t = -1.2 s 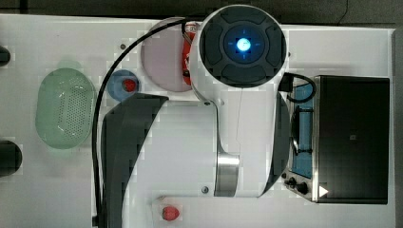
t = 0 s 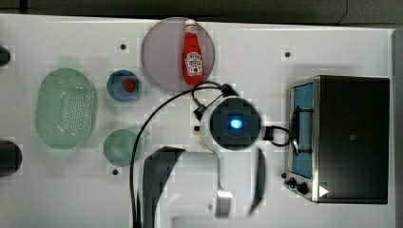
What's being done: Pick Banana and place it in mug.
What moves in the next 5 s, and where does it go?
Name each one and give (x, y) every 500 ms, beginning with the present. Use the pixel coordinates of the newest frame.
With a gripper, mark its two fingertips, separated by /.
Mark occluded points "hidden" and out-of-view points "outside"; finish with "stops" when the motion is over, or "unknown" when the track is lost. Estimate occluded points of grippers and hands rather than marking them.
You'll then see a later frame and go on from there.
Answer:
gripper: (229, 147)/(206, 121) (222, 156)/(203, 135) (228, 142)/(209, 122) (222, 149)/(206, 132) (217, 137)/(208, 128) (215, 140)/(206, 131) (224, 141)/(213, 129) (214, 141)/(199, 126) (134, 156)/(121, 143) (95, 158)/(82, 145) (111, 154)/(102, 143)

